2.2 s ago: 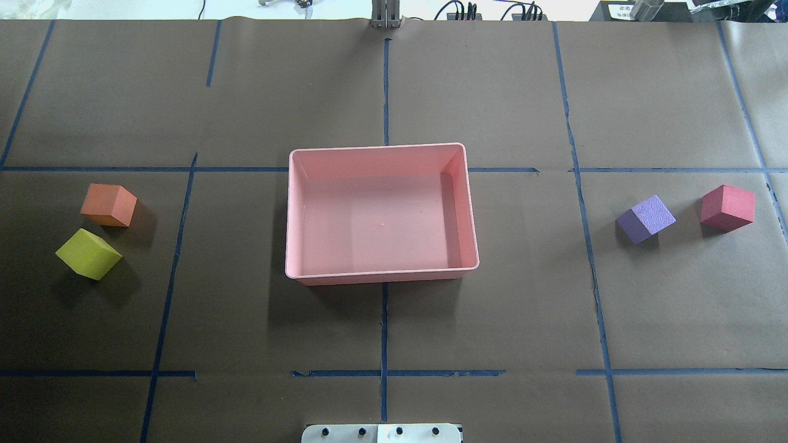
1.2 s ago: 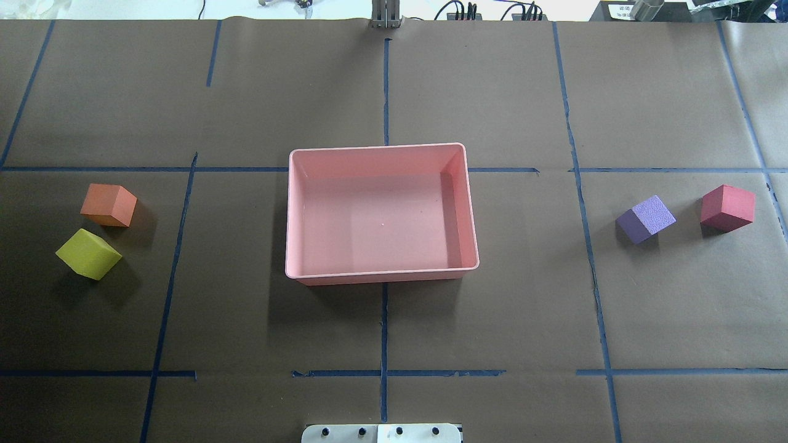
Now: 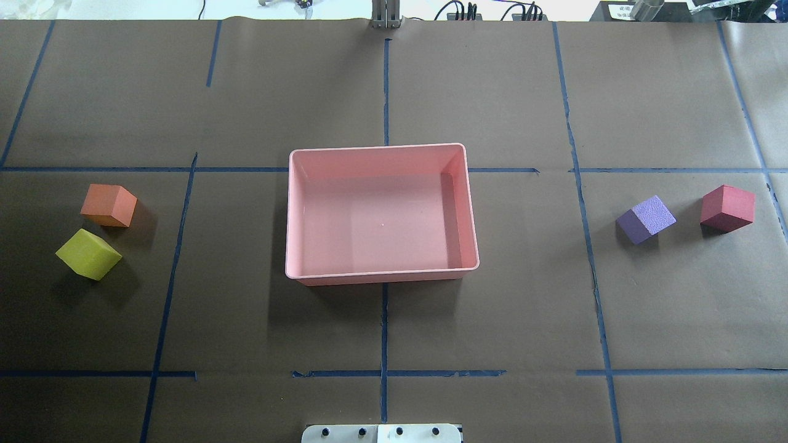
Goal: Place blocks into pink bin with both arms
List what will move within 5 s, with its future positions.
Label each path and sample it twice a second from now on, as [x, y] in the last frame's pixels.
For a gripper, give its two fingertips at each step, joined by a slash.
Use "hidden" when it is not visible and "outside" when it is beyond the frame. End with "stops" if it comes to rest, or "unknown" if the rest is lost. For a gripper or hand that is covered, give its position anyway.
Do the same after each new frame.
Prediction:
red block: [728, 208] [728, 208] [728, 208] [728, 208] [728, 208] [725, 205] [714, 190] [667, 151] [533, 193] [455, 219] [438, 226]
robot's left gripper: outside outside outside outside outside outside outside outside outside outside [17, 242]/[51, 267]
robot's right gripper: outside [772, 206]/outside [733, 203]/[775, 210] [723, 204]/[766, 217] [714, 202]/[757, 215] [713, 205]/[755, 217] [697, 186]/[725, 193] [647, 152]/[676, 158] [509, 190]/[540, 194] [427, 214]/[457, 220] [409, 219]/[450, 227]

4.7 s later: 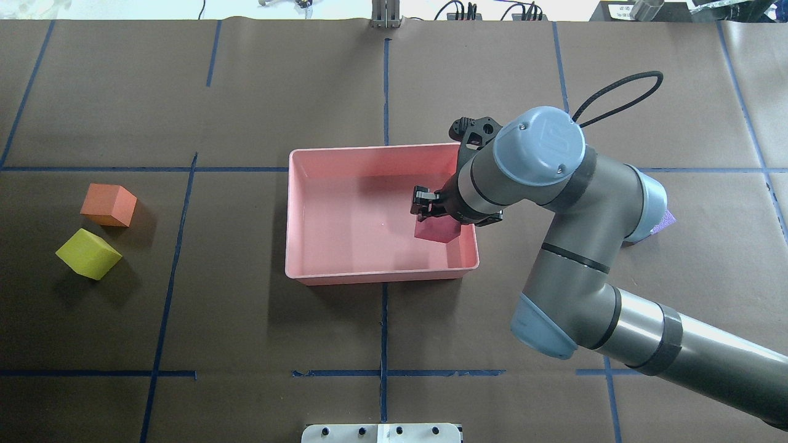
yellow block: [89, 253] [89, 253] [89, 253] [89, 253] [90, 252] [105, 255] [177, 230] [254, 208] [288, 224] [321, 240] [321, 240]
robot's left gripper: outside/[4, 252] [37, 245]/[71, 270] [64, 242]/[98, 266] [68, 241]/[101, 266] [68, 242]/[101, 268] [89, 254]/[111, 272] [178, 232]/[202, 239] [281, 212]/[308, 211] [301, 226]/[342, 226] stops
robot's right gripper: [419, 218]/[449, 224] [408, 219]/[457, 229] [436, 211]/[489, 224] [460, 197]/[514, 212] [470, 194]/[524, 210] [531, 200]/[585, 210] [606, 180]/[661, 187] [644, 168]/[697, 177] [648, 175]/[699, 191] [634, 173]/[677, 201] [640, 187]/[678, 218]

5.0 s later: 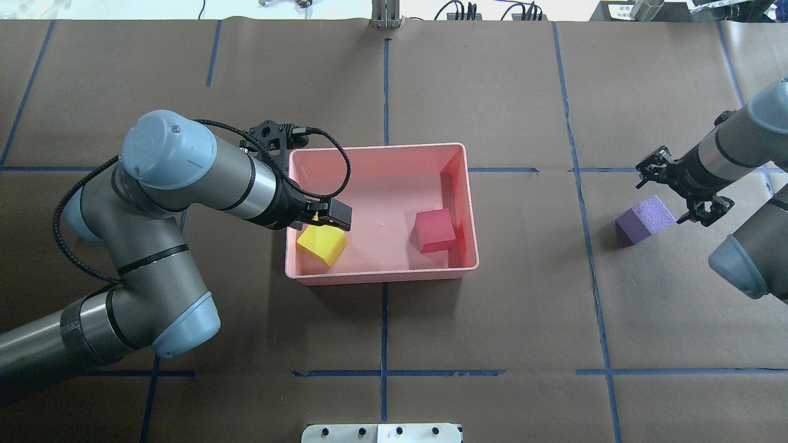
purple block: [645, 219] [645, 219] [645, 219] [644, 221] [637, 211] [562, 200] [454, 212] [390, 239] [372, 246] [374, 240] [376, 236]
robot's left gripper: [304, 225]/[348, 225] [301, 215]/[346, 215] [296, 214]/[342, 215] [295, 209]/[341, 211] [293, 209]/[340, 210] [246, 221]/[293, 222] [159, 219]/[207, 218] [92, 193]/[140, 194] [76, 196]/[124, 196] [82, 198]/[129, 197] [79, 203]/[125, 203]
robot's right gripper: [640, 187]/[678, 218] [644, 192]/[679, 226] [631, 196]/[665, 230] [627, 209]/[661, 242] [629, 207]/[652, 230] [557, 165]/[582, 190] [447, 197]/[474, 221] [380, 227]/[408, 248] [364, 221]/[401, 250] [397, 204]/[440, 239] [431, 191]/[473, 228]

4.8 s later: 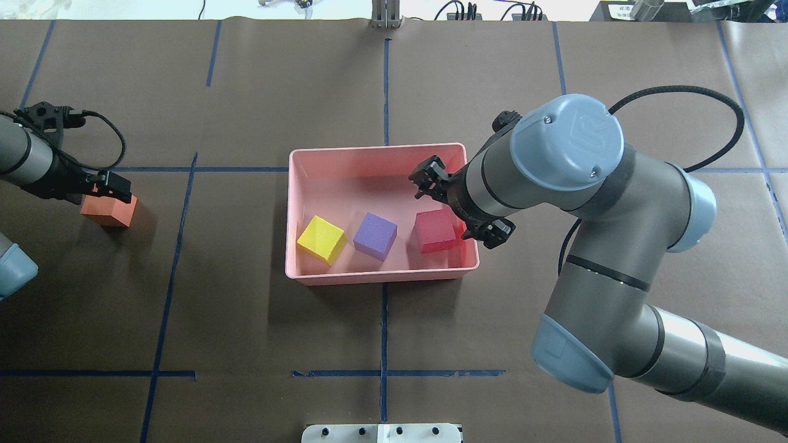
orange block: [108, 204] [114, 204] [119, 204] [214, 190] [299, 187] [341, 199] [336, 193] stops
robot's left gripper: [80, 202]/[126, 201] [81, 204]/[127, 204] [104, 201]/[139, 202] [176, 177]/[200, 173] [302, 194]/[327, 186] [331, 201]/[357, 193] [307, 196]/[349, 184] [214, 201]/[255, 187] [34, 182]/[74, 172] outside outside
robot's right gripper: [426, 193]/[468, 231] [438, 186]/[480, 224] [473, 182]/[515, 220] [571, 181]/[619, 218] [620, 182]/[669, 218] [627, 185]/[677, 220] [634, 184]/[684, 219] [693, 186]/[748, 214] outside outside outside

